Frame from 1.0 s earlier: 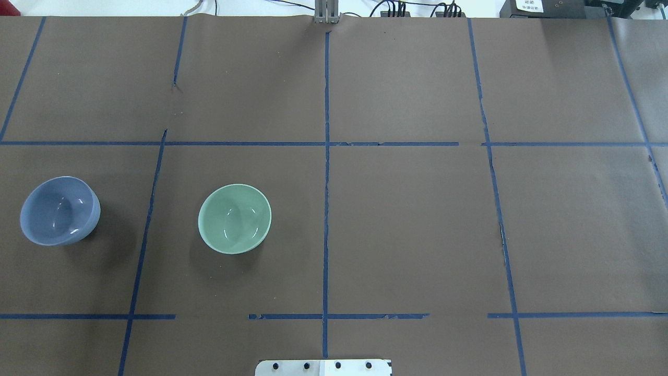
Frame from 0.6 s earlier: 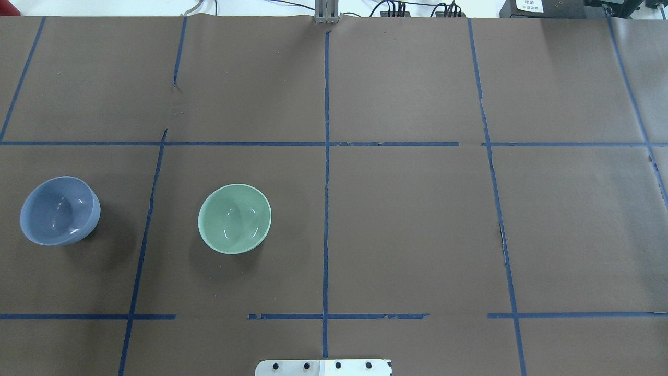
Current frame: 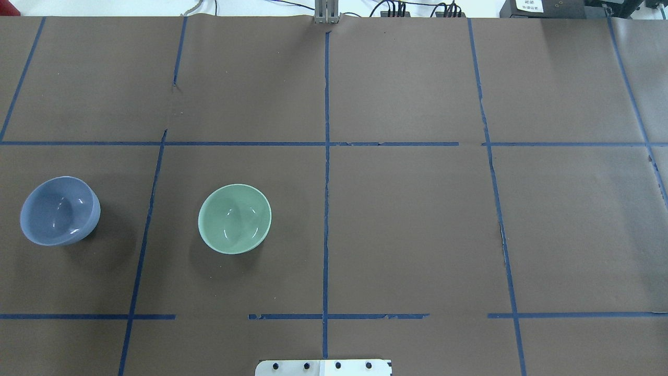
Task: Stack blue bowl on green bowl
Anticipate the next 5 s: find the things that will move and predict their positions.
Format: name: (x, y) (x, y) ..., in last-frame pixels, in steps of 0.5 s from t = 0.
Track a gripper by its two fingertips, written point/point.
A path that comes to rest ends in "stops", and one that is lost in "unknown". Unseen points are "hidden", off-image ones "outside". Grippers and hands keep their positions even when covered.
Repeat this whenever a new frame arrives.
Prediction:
blue bowl: (61, 211) (61, 211) (61, 211) (61, 212) (61, 217) (70, 204) (104, 188) (207, 200) (228, 205) (235, 212) (233, 213)
robot gripper: outside outside outside (40, 215)/(25, 218) (30, 217)/(25, 218) (38, 204)/(32, 206) (67, 193)/(62, 195) (175, 212)/(170, 213) (197, 217)/(193, 218) (198, 220)/(194, 221) (152, 202)/(146, 203)

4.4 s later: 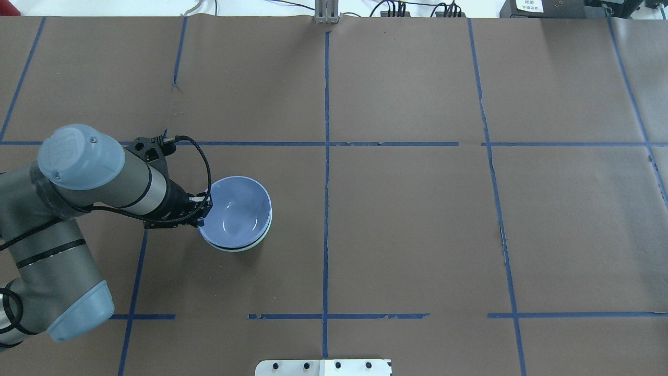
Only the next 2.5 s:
robot gripper: (205, 222)/(200, 223) (158, 205)/(152, 205) (112, 187)/(105, 187) outside outside outside

